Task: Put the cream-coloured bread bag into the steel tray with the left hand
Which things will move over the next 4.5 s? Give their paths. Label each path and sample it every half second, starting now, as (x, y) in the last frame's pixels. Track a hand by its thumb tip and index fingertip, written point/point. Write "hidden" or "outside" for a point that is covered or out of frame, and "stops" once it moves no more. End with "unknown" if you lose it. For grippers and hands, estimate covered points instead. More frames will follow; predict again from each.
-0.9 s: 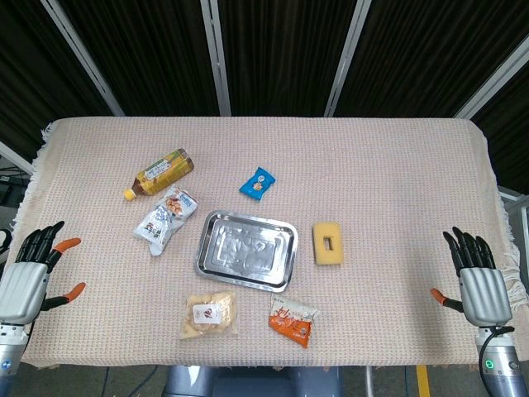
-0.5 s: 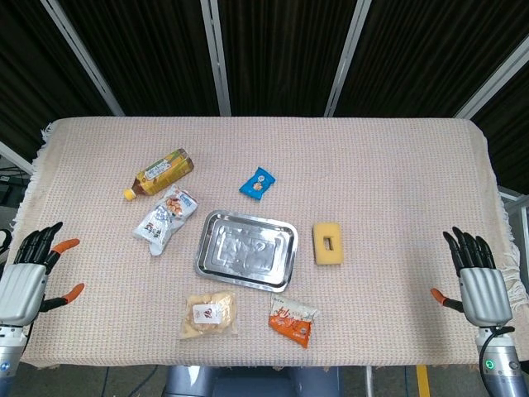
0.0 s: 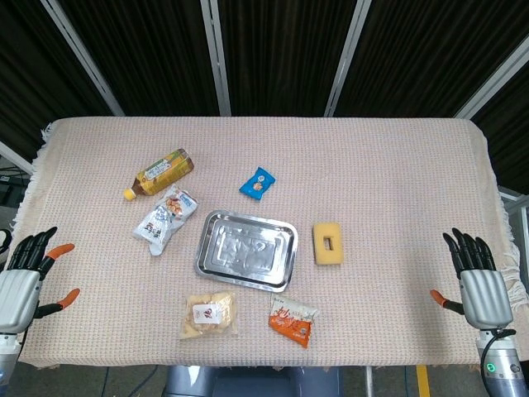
cream-coloured bread bag: (210, 314) (210, 314) (210, 314) (210, 314) (210, 314) (207, 310) (199, 271) (215, 247) (231, 263) (231, 263)
left robot hand: (79, 289)/(74, 246) (108, 303)/(116, 258) (151, 323)/(176, 280) (192, 335)/(225, 296) (202, 343)/(233, 309) (214, 326)/(225, 306) (209, 284)/(213, 269) (224, 258)/(231, 243) (233, 266)/(253, 213) (157, 261)/(164, 211)

